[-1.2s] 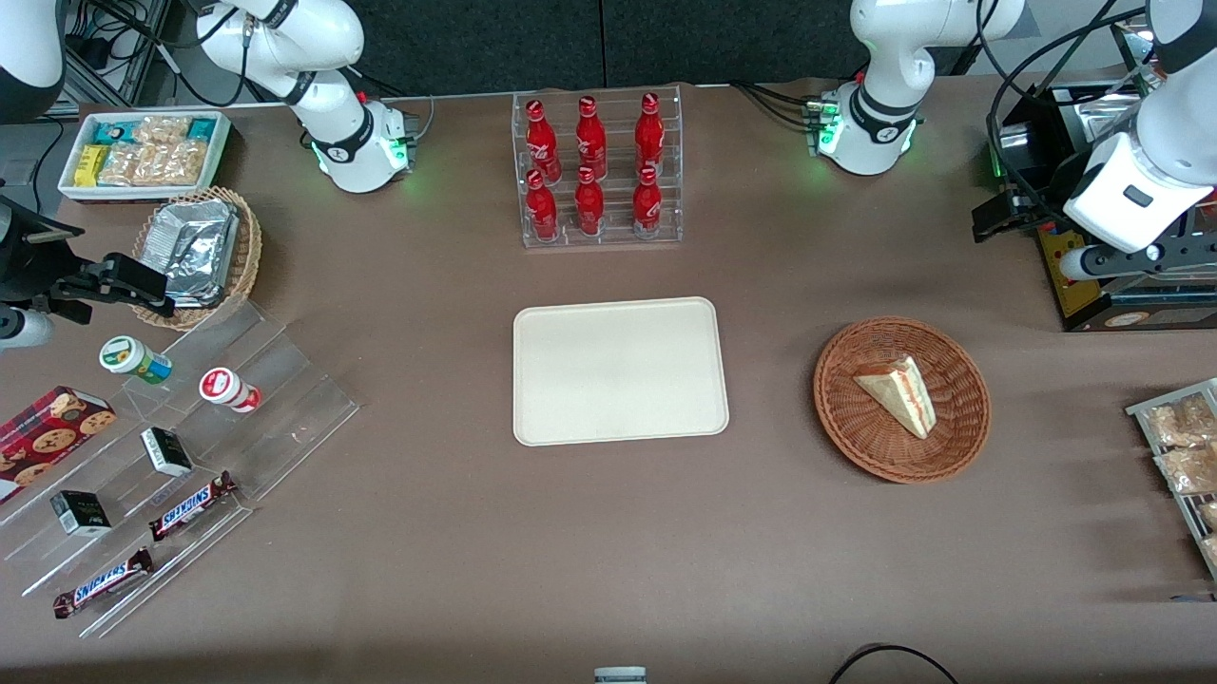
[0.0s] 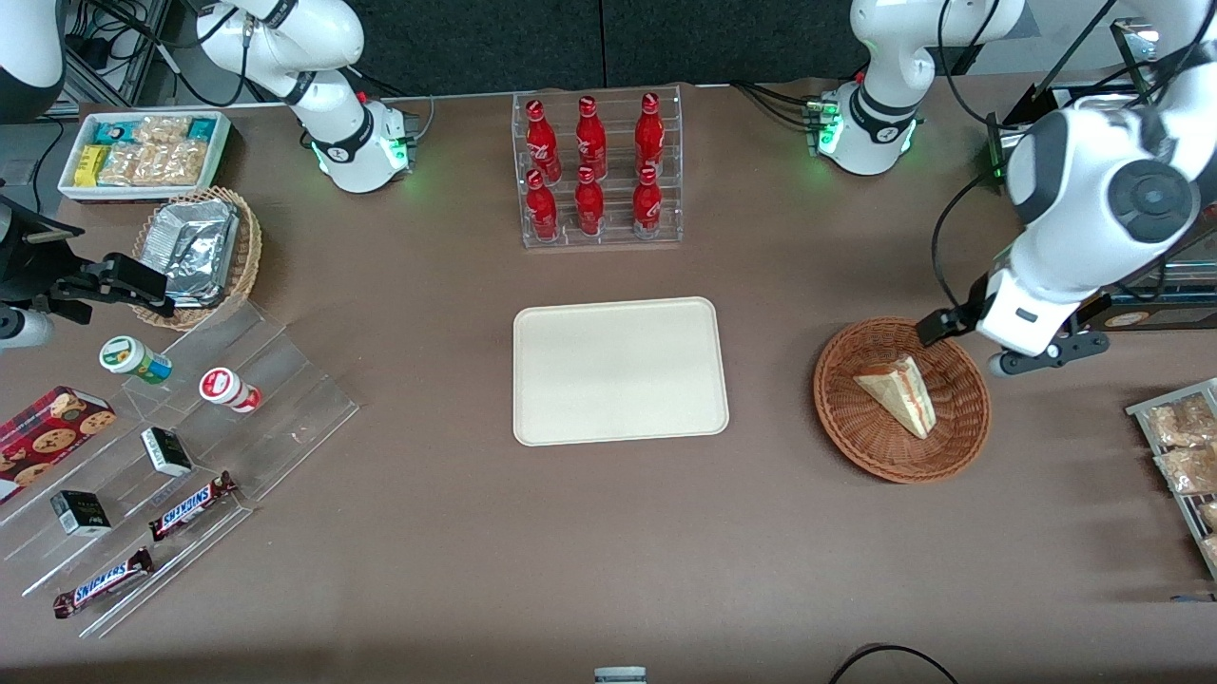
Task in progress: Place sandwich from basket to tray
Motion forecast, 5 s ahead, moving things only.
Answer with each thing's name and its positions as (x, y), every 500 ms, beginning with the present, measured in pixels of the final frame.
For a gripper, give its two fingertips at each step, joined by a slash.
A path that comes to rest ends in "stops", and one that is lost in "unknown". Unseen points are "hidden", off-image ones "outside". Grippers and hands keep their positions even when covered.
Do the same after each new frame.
triangular sandwich: (899, 393) (899, 393) (899, 393) (899, 393) (899, 394) (893, 390) (845, 383) (749, 380) (648, 376) (622, 373) (617, 374)
gripper: (926, 341)/(985, 326) (901, 378)/(945, 352) (888, 389)/(926, 360) (880, 390)/(917, 362) (888, 385)/(902, 374) (895, 380)/(902, 374) (837, 356)/(846, 352) (734, 348)/(743, 346) (643, 349)/(651, 348) (617, 347)/(626, 347) (617, 349)/(625, 349)

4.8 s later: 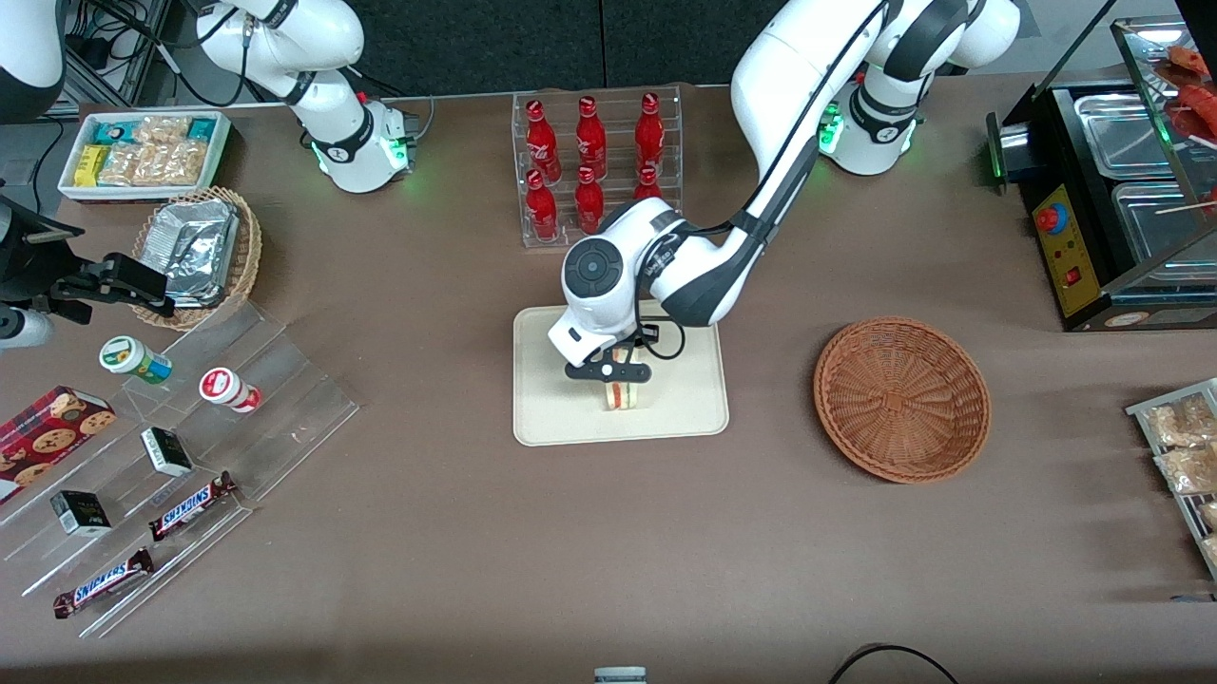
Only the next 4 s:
gripper: (618, 348)/(626, 348) (612, 353)/(620, 353) (620, 350)/(628, 350) (613, 348)/(638, 349) (598, 347)/(648, 347) (598, 342)/(652, 339) (665, 375)/(722, 362) (762, 399)/(821, 382) (846, 378)/(910, 365)

